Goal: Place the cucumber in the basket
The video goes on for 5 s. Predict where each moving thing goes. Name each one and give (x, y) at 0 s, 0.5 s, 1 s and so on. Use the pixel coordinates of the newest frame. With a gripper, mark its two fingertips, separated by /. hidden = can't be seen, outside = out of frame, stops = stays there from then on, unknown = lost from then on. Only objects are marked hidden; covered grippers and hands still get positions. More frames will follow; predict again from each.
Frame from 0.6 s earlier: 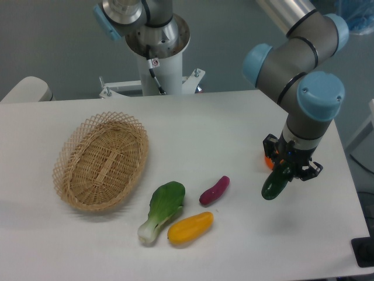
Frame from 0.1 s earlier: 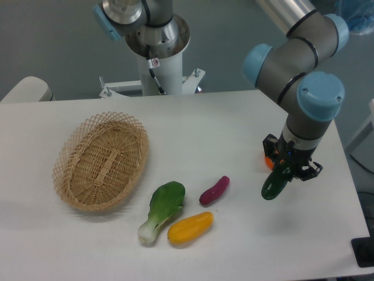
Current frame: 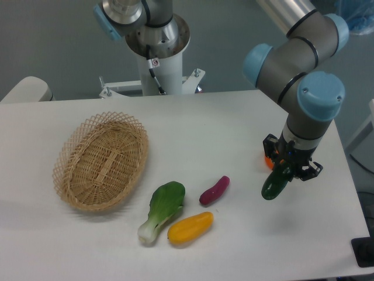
dark green cucumber: (283, 174) (259, 168) (235, 161) (199, 150) (160, 136) (128, 136) (115, 142) (112, 151) (112, 161) stops
gripper: (285, 175)/(281, 172) (284, 174)/(280, 171) (251, 167)/(249, 165) (198, 152)/(196, 150) (161, 136)/(159, 133) (126, 136)/(125, 133) (116, 143)/(113, 141) (116, 154)/(101, 141) (123, 160)/(100, 141) (157, 163)/(132, 145) (212, 167)/(188, 147)

